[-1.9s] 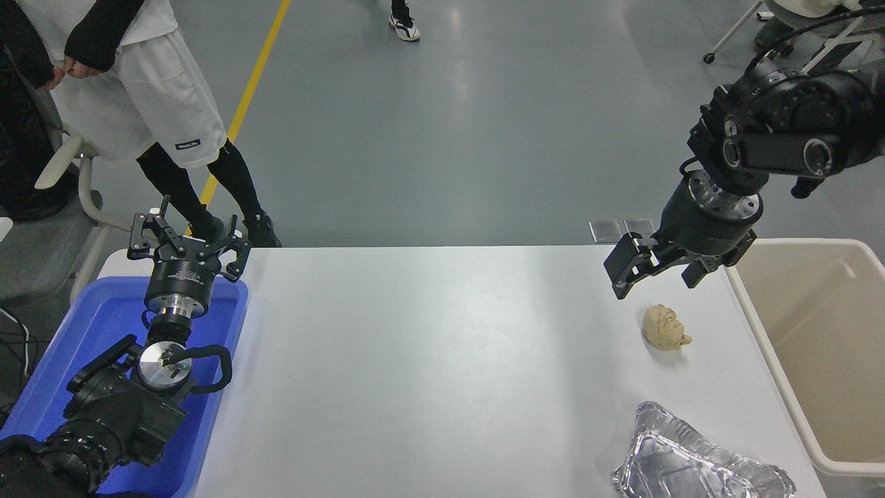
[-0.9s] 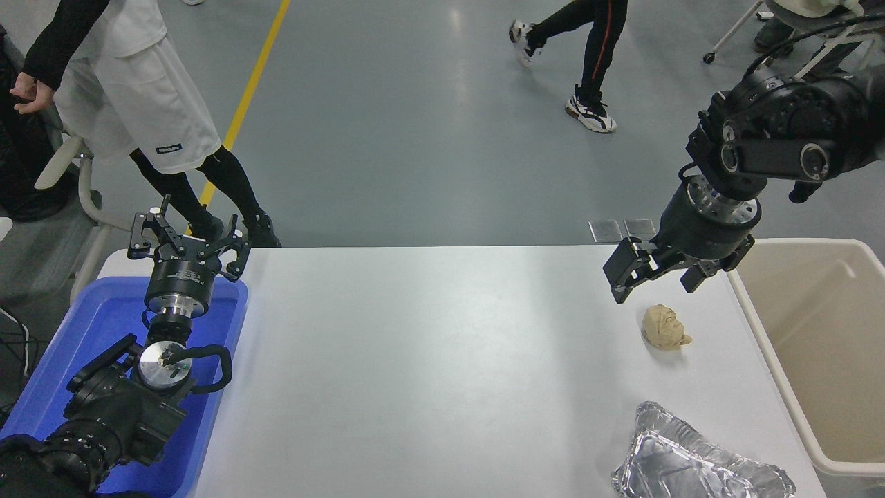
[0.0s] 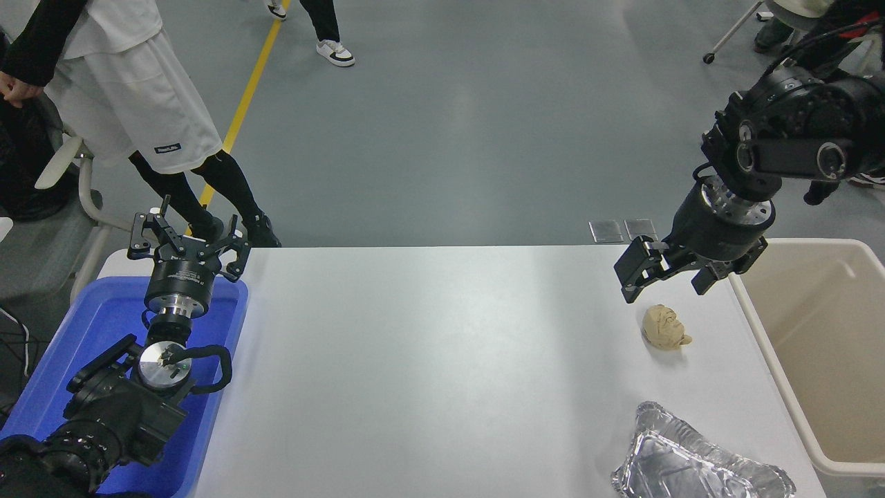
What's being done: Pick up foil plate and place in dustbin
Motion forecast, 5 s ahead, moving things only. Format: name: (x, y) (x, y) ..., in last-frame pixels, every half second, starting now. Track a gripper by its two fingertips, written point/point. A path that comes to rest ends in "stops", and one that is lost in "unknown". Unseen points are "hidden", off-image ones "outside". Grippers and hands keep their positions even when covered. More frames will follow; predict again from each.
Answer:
silver foil tray: (696, 468) (696, 468) (696, 468) (696, 468) (696, 468) (696, 468) (693, 466) (685, 456) (695, 431) (700, 387) (701, 305)
robot's right gripper: (633, 296)/(698, 289) (658, 353)/(716, 333) (691, 412)/(740, 382) (672, 443)/(715, 413) (680, 454)/(722, 424) (694, 451)/(724, 432) (712, 453)/(712, 453) (709, 451)/(709, 451) (728, 425)/(728, 425) (737, 381)/(737, 381) (743, 292)/(743, 292)

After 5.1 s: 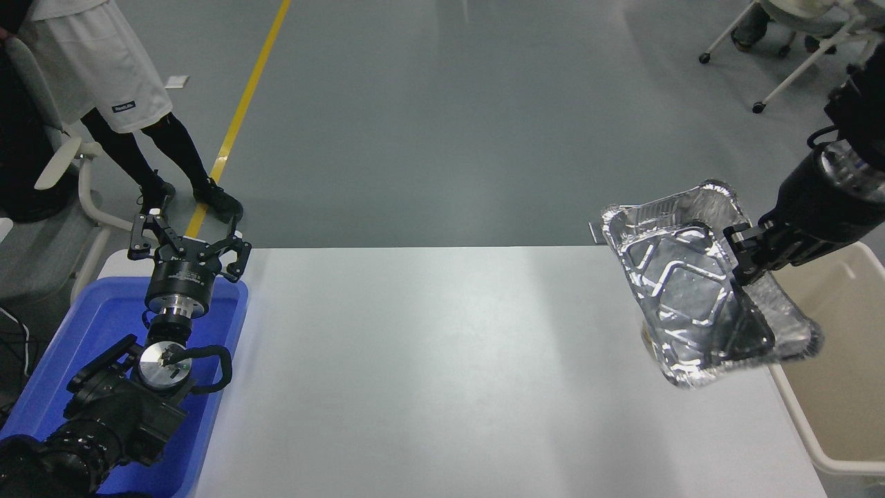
silver foil tray: (701, 285) (713, 234) (760, 220) (833, 206) (884, 194) (884, 251) (884, 294) (884, 311) (884, 318) (873, 320) (855, 325)
robot's right gripper: (744, 273)/(744, 273) (755, 223)/(755, 223) (803, 214)/(803, 214) outside outside outside outside outside outside outside outside

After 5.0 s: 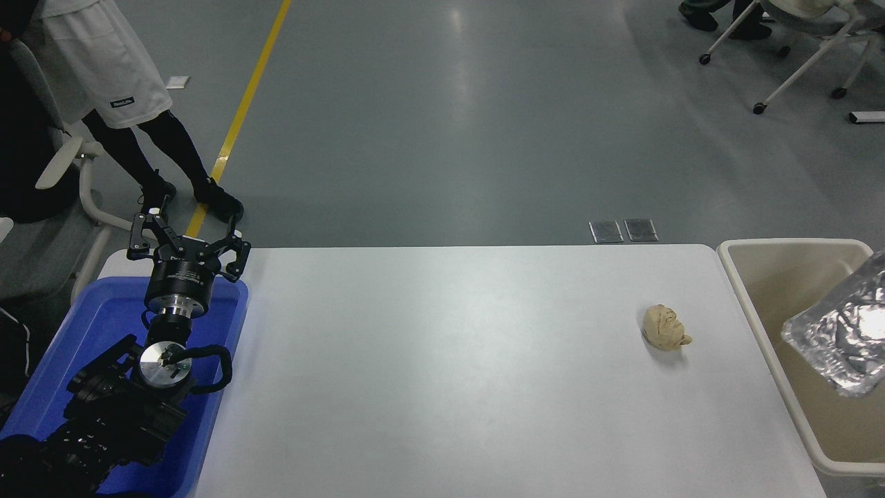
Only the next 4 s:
robot's right gripper: outside outside outside outside outside (841, 334)/outside (785, 342)/(842, 384) (746, 320)/(819, 341) (672, 288)/(743, 289)

